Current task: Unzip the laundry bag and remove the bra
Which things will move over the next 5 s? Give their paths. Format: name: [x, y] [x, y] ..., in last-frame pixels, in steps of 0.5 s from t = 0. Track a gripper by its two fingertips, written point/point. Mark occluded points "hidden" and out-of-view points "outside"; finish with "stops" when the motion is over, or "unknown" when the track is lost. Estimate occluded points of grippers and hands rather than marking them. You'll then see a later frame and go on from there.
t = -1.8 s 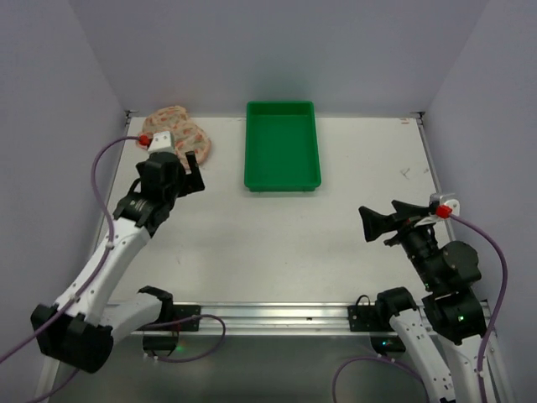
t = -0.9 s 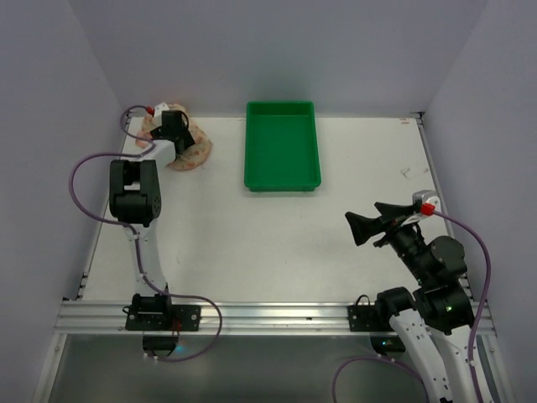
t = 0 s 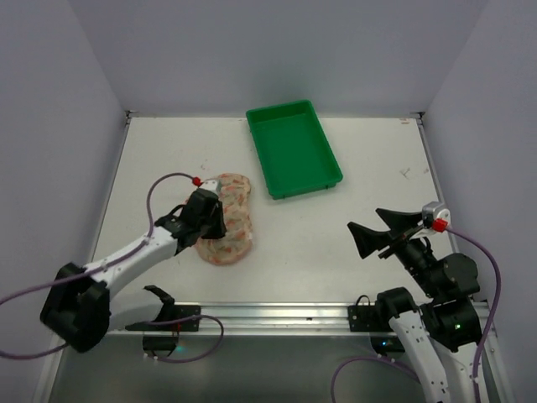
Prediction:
peach floral mesh laundry bag: [222, 220] [209, 235] [210, 238] [226, 247] [225, 249] [225, 249] [255, 244] [263, 243] [276, 239] [288, 236] [290, 237]
robot's left gripper: [221, 229]/[226, 228] [200, 220]/[228, 214] [218, 209]/[243, 206] [245, 226]/[269, 229] [240, 225]/[265, 228] [233, 226]/[259, 228] [270, 229]/[293, 233] [234, 228]/[261, 228] [222, 242]/[249, 241] [246, 229]/[272, 231] [215, 238]/[241, 236]
robot's right gripper: [350, 222]/[376, 209] [336, 214]/[358, 207] [331, 177]/[355, 189] [325, 160]/[347, 173] [302, 155]/[320, 167] [308, 159]/[327, 169] [314, 218]/[335, 220] [298, 239]/[319, 239] [279, 238]/[302, 236] [294, 234]/[318, 231] [278, 253]/[301, 240]

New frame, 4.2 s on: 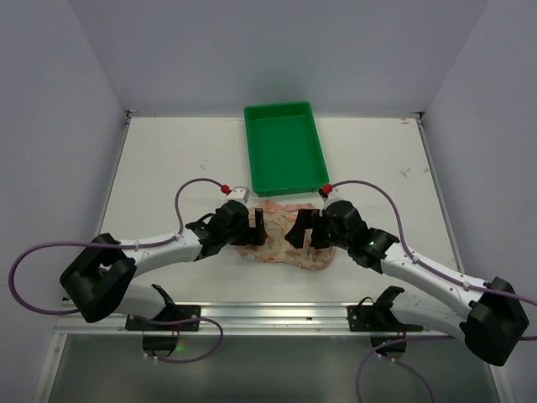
peach floral mesh laundry bag: [287, 236] [289, 236] [291, 237] [293, 236] [294, 236] [293, 239] [293, 240] [296, 240] [297, 243] stops
robot's left gripper: [240, 234]/[266, 235] [235, 226]/[261, 227] [210, 239]/[236, 237] [207, 239]/[234, 236] [205, 239]/[232, 236] [207, 236]/[233, 234] [224, 226]/[247, 229] [239, 233]/[256, 239] [247, 244]/[261, 248] [252, 246]/[262, 250] [257, 249]/[257, 249]
robot's right gripper: [287, 236]/[310, 234] [289, 239]/[312, 233] [274, 261]/[297, 245] [278, 261]/[301, 243] [278, 266]/[298, 247] [286, 257]/[288, 256] [282, 252]/[282, 252] [291, 251]/[291, 251] [287, 254]/[287, 254] stops

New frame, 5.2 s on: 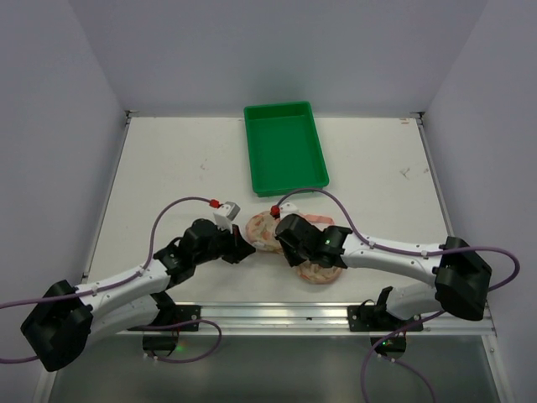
robot's left gripper: [255, 248]/[255, 248] [246, 241]/[246, 241] [250, 242]/[250, 242] [252, 242]/[252, 242] [256, 239]/[256, 239] stops
robot's right gripper: [287, 254]/[287, 254] [291, 257]/[294, 256] [264, 260]/[285, 243] [256, 257]/[271, 244] [253, 247]/[268, 235] [260, 242]/[260, 242] [278, 253]/[278, 253] [258, 259]/[275, 243] [249, 255]/[263, 242] [267, 249]/[267, 249] [284, 266]/[291, 259]

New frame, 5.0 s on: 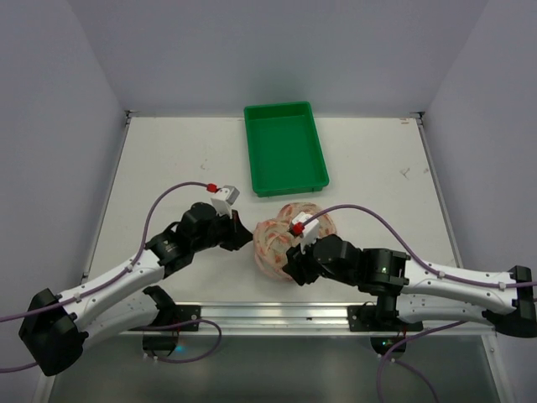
peach floral mesh laundry bag: [293, 240] [296, 242] [295, 241] [282, 246] [277, 238] [275, 238] [274, 238] [282, 244] [284, 250] [286, 254] [296, 262]
black bra: hidden hidden hidden [284, 252] [276, 244] hidden hidden hidden [284, 262] [285, 264] [295, 269]
robot's right gripper: [283, 268]/[292, 259] [254, 258]/[272, 242] [257, 250]/[271, 241] [281, 249]/[281, 249] [283, 271]/[301, 253] [252, 258]/[275, 240] [265, 251]/[267, 250] [295, 260]/[295, 260] [274, 268]/[296, 250] [251, 264]/[272, 244] [269, 253]/[269, 253]

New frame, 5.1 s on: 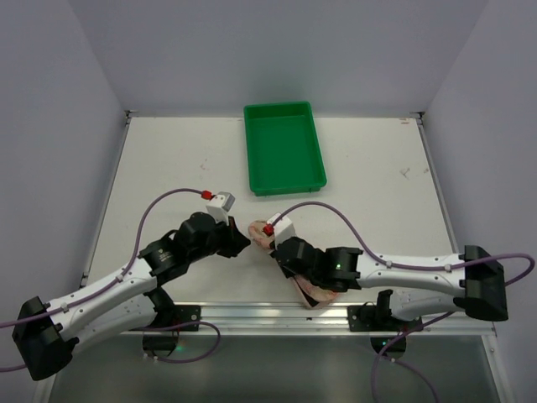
peach floral mesh laundry bag: [299, 264] [296, 264] [293, 264] [297, 265] [300, 262] [300, 246] [299, 236] [299, 235] [298, 235] [292, 233] [290, 233]
black bra: [298, 270] [294, 270] [290, 270] [296, 272] [299, 269] [301, 252] [303, 240] [303, 240] [301, 239] [296, 234] [293, 234]
robot's left gripper: [249, 241]/[249, 241] [243, 247]/[243, 247] [238, 250]/[238, 250] [244, 253]/[244, 253] [246, 250]/[246, 250] [244, 250]/[244, 250] [240, 246]/[240, 246] [246, 246]/[246, 246] [247, 247]/[247, 247] [245, 246]/[245, 246] [243, 247]/[243, 247]
robot's right gripper: [277, 256]/[277, 256] [286, 265]/[287, 265] [274, 273]/[292, 257] [238, 272]/[260, 247] [247, 262]/[256, 253] [265, 262]/[265, 262] [274, 272]/[283, 264] [240, 270]/[262, 248] [258, 258]/[258, 258] [278, 270]/[278, 270] [263, 281]/[282, 264]

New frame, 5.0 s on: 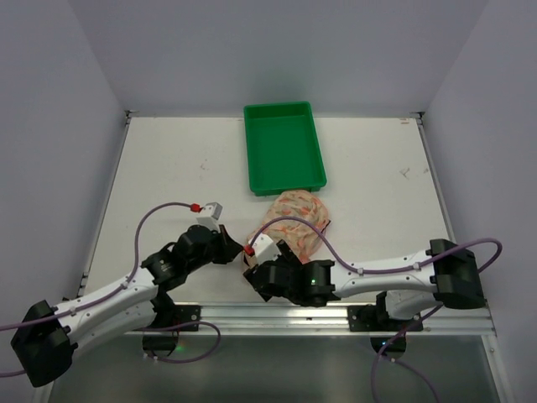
peach floral mesh laundry bag: [289, 233] [290, 232] [290, 232] [291, 233] [280, 237] [277, 239] [276, 239] [274, 249] [271, 263] stops
black bra: [293, 234] [293, 234] [292, 233] [292, 234] [282, 240] [278, 243] [278, 243] [277, 253] [276, 267] stops
robot's left gripper: [243, 247]/[243, 247] [245, 249]/[245, 249] [246, 249]/[246, 249] [253, 251]/[253, 251] [237, 247]/[237, 247] [224, 257]/[245, 255] [252, 217]/[270, 221] [252, 248]/[262, 248] [257, 247]/[279, 244] [288, 246]/[309, 254] [289, 247]/[289, 247]
robot's right gripper: [260, 281]/[280, 262] [239, 274]/[259, 254] [261, 266]/[261, 266] [275, 266]/[275, 266] [276, 282]/[294, 268] [293, 247]/[320, 246] [309, 236]/[335, 243] [314, 236]/[339, 244] [315, 234]/[340, 242] [331, 229]/[355, 241] [334, 231]/[358, 244]

